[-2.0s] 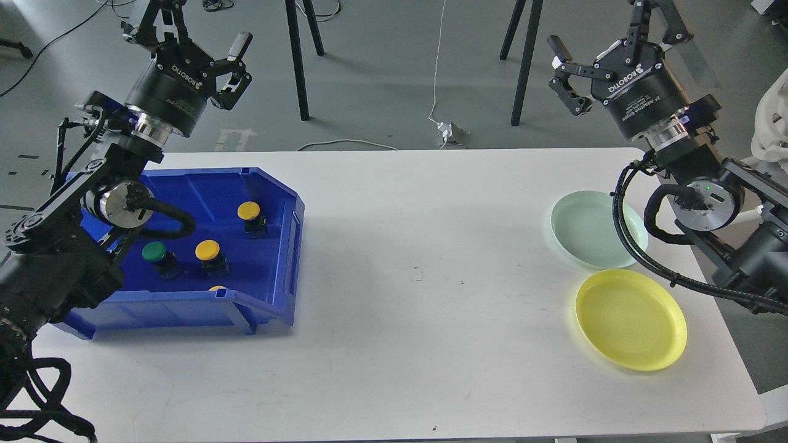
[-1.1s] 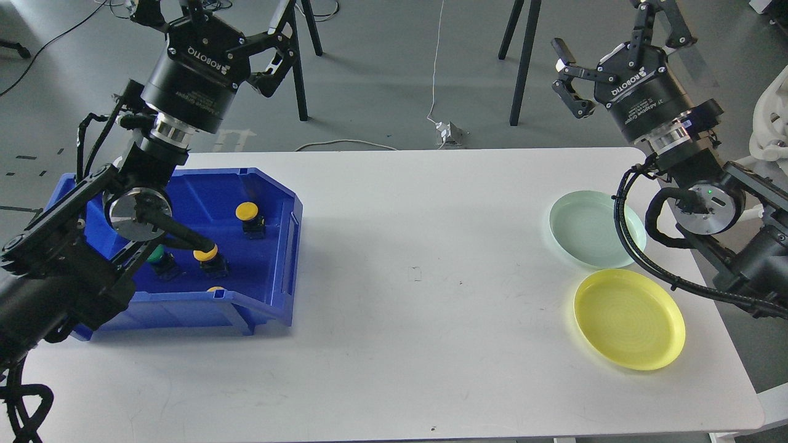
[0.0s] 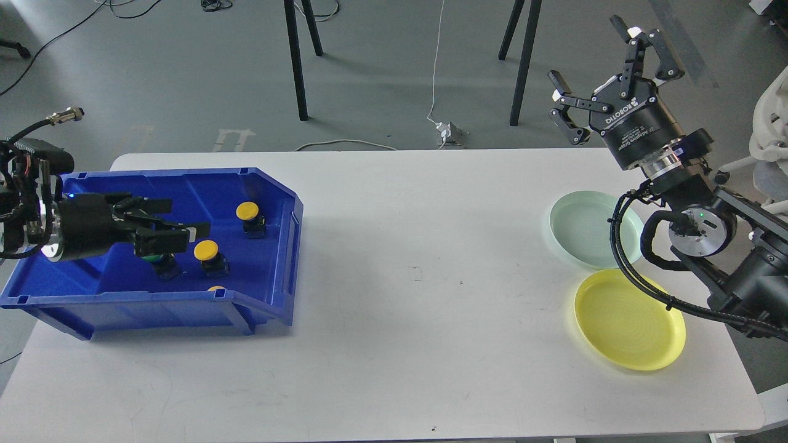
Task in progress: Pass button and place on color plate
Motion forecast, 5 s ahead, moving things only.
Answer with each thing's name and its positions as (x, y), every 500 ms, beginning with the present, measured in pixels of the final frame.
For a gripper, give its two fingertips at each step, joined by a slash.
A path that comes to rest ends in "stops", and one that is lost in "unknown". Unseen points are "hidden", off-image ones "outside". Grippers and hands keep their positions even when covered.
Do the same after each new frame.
yellow push button: (212, 257) (212, 257) (212, 257) (212, 257) (212, 257) (212, 257) (213, 258) (213, 258) (207, 239) (202, 223) (254, 75)
robot's left gripper: (200, 227)/(163, 209) (217, 233)/(180, 219) (230, 244)/(193, 230) (233, 248)/(197, 236) (229, 261)/(193, 247) (223, 259)/(200, 250) (223, 253)/(203, 245) (220, 253)/(206, 248) (222, 232)/(209, 227) (202, 214)/(190, 208) (237, 57)/(232, 62)
robot's right gripper: (612, 17)/(554, 68) (612, 27)/(555, 76) (612, 29)/(555, 78) (612, 29)/(555, 78) (611, 33)/(555, 82) (611, 36)/(555, 84) (611, 36)/(555, 84) (611, 37)/(555, 85) (611, 39)/(555, 87) (613, 35)/(556, 82) (538, 35)/(499, 91)

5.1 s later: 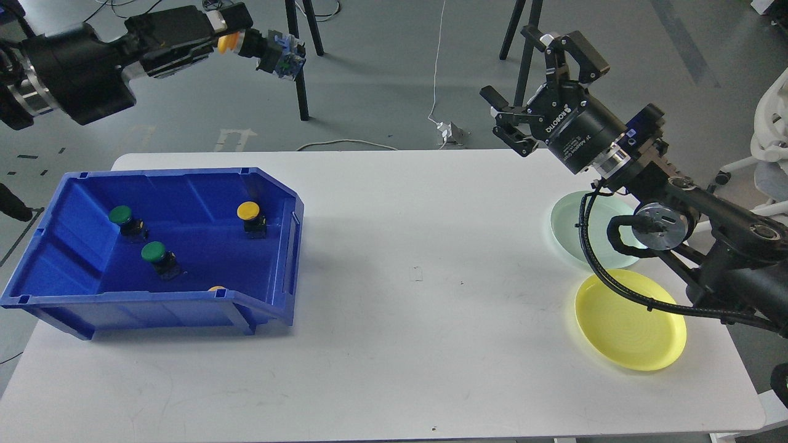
yellow push button: (262, 52) (333, 41) (366, 43) (424, 30) (444, 61) (458, 90) (460, 92) (460, 90) (458, 90) (464, 89) (526, 95)
robot's left gripper: (242, 28)/(239, 36) (315, 18)/(316, 32) (344, 27)/(345, 41) (407, 9)/(407, 25) (444, 70)/(441, 84) (445, 72)/(442, 86) (446, 74)/(443, 88) (446, 73)/(443, 87) (444, 68)/(439, 93) (442, 62)/(436, 96) (440, 61)/(435, 96)
robot's right gripper: (524, 30)/(487, 87) (392, 27)/(399, 70) (435, 42)/(453, 65) (566, 36)/(549, 86) (540, 74)/(507, 126) (487, 74)/(457, 121) (493, 64)/(464, 107) (479, 71)/(465, 93) (473, 74)/(461, 92) (474, 77)/(463, 93) (549, 76)/(538, 91)

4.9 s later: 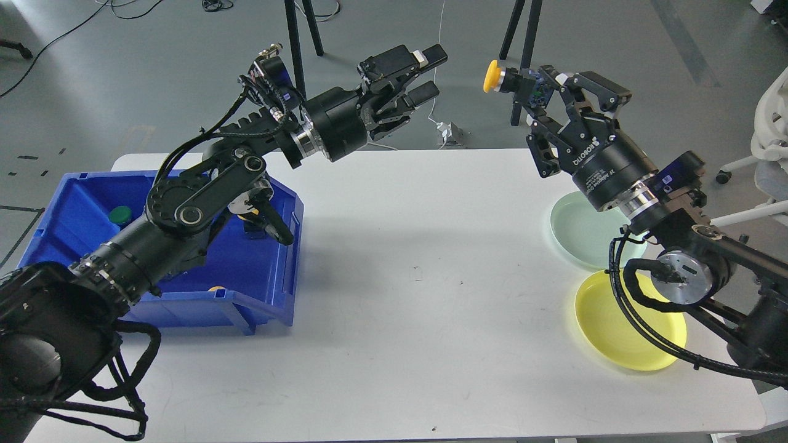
yellow push button: (518, 84) (583, 188) (643, 287) (650, 305) (646, 310) (641, 305) (634, 307) (629, 297) stops
robot's left gripper: (440, 61)/(435, 96) (440, 62)/(434, 97) (440, 61)/(434, 96) (440, 60)/(434, 95) (439, 59)/(434, 95) (439, 58)/(433, 95) (438, 58)/(433, 95) (438, 58)/(433, 95) (377, 24)/(379, 66) (242, 40)/(255, 84) (230, 130)/(205, 142)
robot's right gripper: (534, 72)/(522, 87) (624, 192)/(616, 205) (657, 278)/(650, 290) (665, 296)/(657, 312) (662, 299)/(653, 318) (658, 294)/(647, 315) (654, 295)/(641, 317) (654, 290)/(637, 319) (679, 174)/(637, 213) (634, 8)/(577, 57) (616, 24)/(563, 71)

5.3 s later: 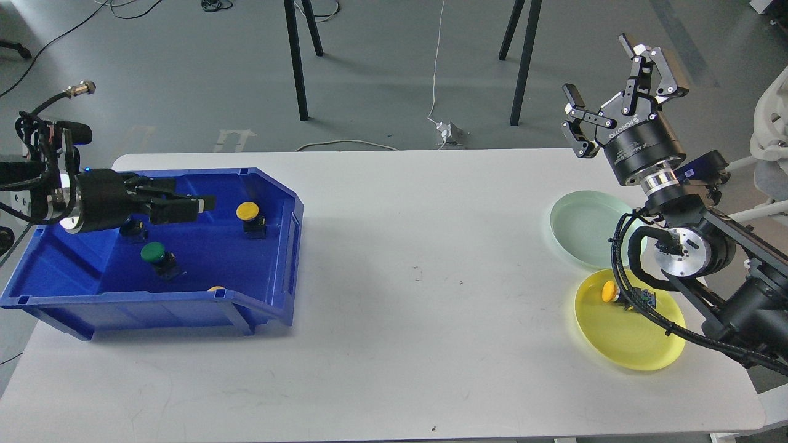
robot's left gripper: (203, 207)/(165, 195) (156, 266)/(113, 255) (177, 254)/(136, 244) (181, 255)/(142, 248) (183, 255)/(144, 248) (184, 250)/(145, 242) (179, 249)/(140, 242) (167, 249)/(127, 243) (165, 252)/(131, 248) (161, 251)/(138, 248) (157, 251)/(143, 249)
robot's right gripper: (621, 35)/(569, 81) (621, 39)/(569, 85) (619, 47)/(568, 92) (619, 47)/(568, 92) (619, 51)/(568, 96) (618, 53)/(567, 97) (619, 52)/(568, 97) (618, 57)/(567, 101) stops

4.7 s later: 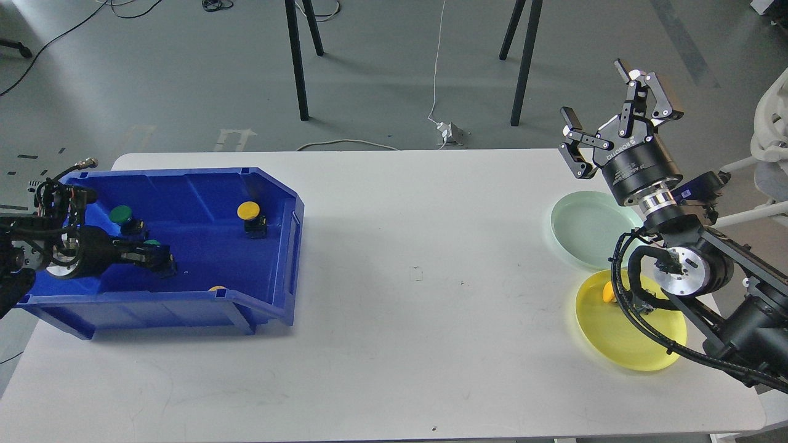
green push button: (159, 257) (161, 250) (167, 213) (220, 50) (397, 14) (460, 54) (466, 84) (468, 96) stops
robot's left gripper: (158, 252)/(142, 250) (158, 249)/(144, 246) (168, 215)/(154, 212) (182, 33)/(174, 37) outside/(391, 5) (453, 81)/(447, 94) (454, 84)/(448, 97) (453, 83)/(447, 96) (453, 82)/(447, 95) (453, 82)/(447, 96) (452, 76)/(441, 102)
robot's right gripper: (616, 60)/(566, 104) (617, 61)/(566, 105) (617, 61)/(567, 105) (616, 61)/(566, 104) (652, 47)/(599, 93) (602, 37)/(557, 88) (506, 55)/(475, 105) (495, 68)/(468, 112) (486, 76)/(470, 101) (482, 79)/(472, 96) (481, 80)/(472, 94)

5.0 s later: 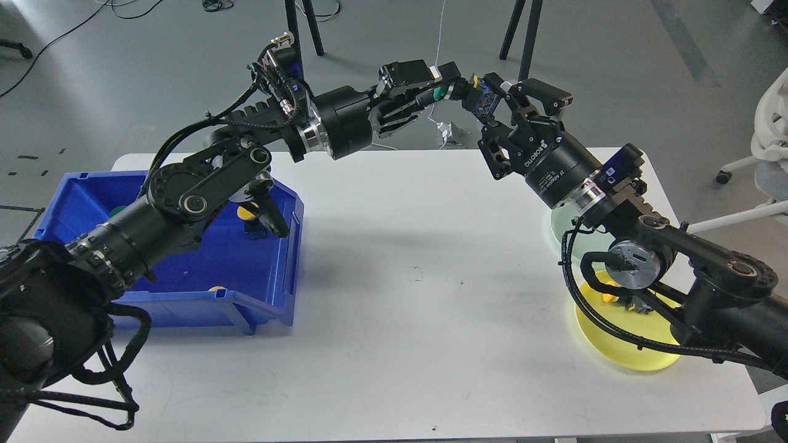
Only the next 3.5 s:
green push button: (468, 96) (479, 91) (597, 118) (639, 192) (626, 216) (615, 209) (617, 213) (582, 222)
robot's right gripper: (481, 80)/(472, 94) (498, 76)/(489, 91) (613, 109)/(603, 121) (655, 185)/(648, 195) (639, 211)/(633, 221) (630, 201)/(620, 217) stops

